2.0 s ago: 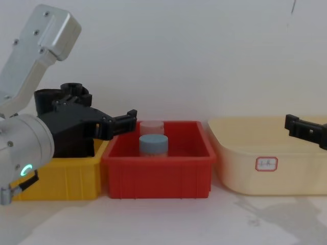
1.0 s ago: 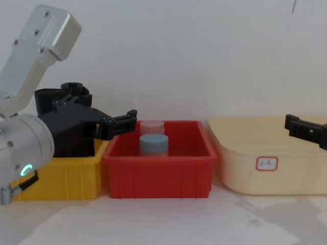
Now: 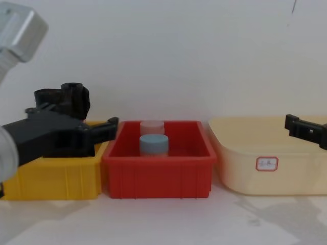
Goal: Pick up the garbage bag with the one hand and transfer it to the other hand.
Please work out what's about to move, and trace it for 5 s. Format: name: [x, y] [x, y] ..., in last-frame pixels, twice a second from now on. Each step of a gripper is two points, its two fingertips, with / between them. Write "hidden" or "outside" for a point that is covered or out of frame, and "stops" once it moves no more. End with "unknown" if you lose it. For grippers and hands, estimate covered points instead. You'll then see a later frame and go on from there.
black garbage bag roll: [56, 138] [56, 138] [56, 138] [56, 138] [56, 138] [56, 138] [56, 138] [56, 137] [54, 136] [61, 97] [95, 61]
robot's left gripper: [75, 106]/[120, 122] [26, 108]/[72, 122] [25, 115]/[66, 126] [27, 111]/[67, 119] [29, 110]/[69, 119] [44, 116]/[81, 126] [44, 113]/[81, 124] [49, 113]/[73, 120] [50, 114]/[68, 121] [58, 75]/[76, 84] [92, 33]/[110, 42]
robot's right gripper: [287, 116]/outside [287, 116]/outside [287, 116]/outside [287, 116]/outside [287, 116]/outside [287, 116]/outside [287, 116]/outside [287, 116]/outside [283, 115]/outside [262, 98]/[304, 88] [229, 79]/[264, 65]

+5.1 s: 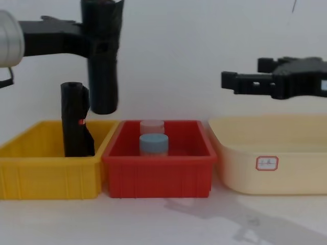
black garbage bag roll: [103, 54] [153, 50] [177, 51] [191, 48] [199, 51] [204, 57] [206, 60] [207, 60] [211, 57] [220, 52] [229, 47]
robot's left gripper: [101, 30]/[119, 38] [151, 21]/[169, 28] [174, 18]/[193, 24] [189, 12]/[208, 17] [199, 14]/[218, 19] [204, 21]/[224, 25] [204, 25]/[224, 29] [204, 26]/[225, 30] [196, 25]/[235, 34] [184, 21]/[227, 30] [155, 11]/[198, 17]
robot's right gripper: [220, 75]/[255, 60] [190, 69]/[223, 53] [184, 78]/[216, 61] [178, 86]/[210, 69] [175, 91]/[206, 72] [179, 92]/[211, 75] [182, 86]/[207, 76] [186, 83]/[204, 77] [186, 79]/[205, 73] [195, 66]/[214, 61] [209, 65]/[226, 60]

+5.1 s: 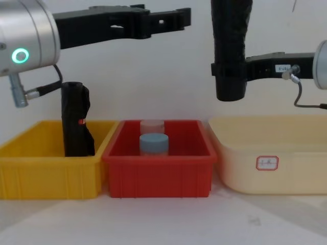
black garbage bag roll: [231, 46] [243, 77] [254, 108] [261, 127] stops
robot's left gripper: [148, 8]/[192, 14] [111, 11]/[156, 20] [93, 19]/[138, 31] [88, 21]/[133, 33] stops
robot's right gripper: [211, 66]/[229, 60] [233, 75]/[251, 68] [236, 81]/[266, 69] [238, 81]/[269, 69] [221, 78]/[250, 64] [178, 83]/[206, 67] [143, 91]/[172, 77] [128, 102]/[159, 89] [123, 119]/[153, 104] [124, 129]/[152, 113] [131, 145]/[158, 127]

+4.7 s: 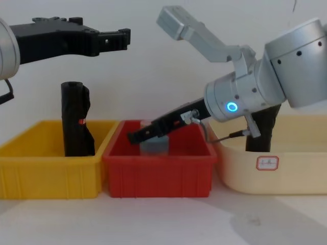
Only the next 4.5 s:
toothpick jar with blue lid: [154, 159] [154, 159] [158, 154] [163, 123] [187, 73] [210, 78] [247, 112] [281, 148] stops
robot's right gripper: [127, 137]/[154, 121] [134, 147]/[160, 130] [142, 142]/[160, 130] [147, 109]/[166, 101] [172, 49]/[192, 43] [200, 32]/[220, 24] [208, 46]/[234, 32] [205, 50]/[233, 35] [192, 52]/[223, 41] [178, 56]/[212, 49]

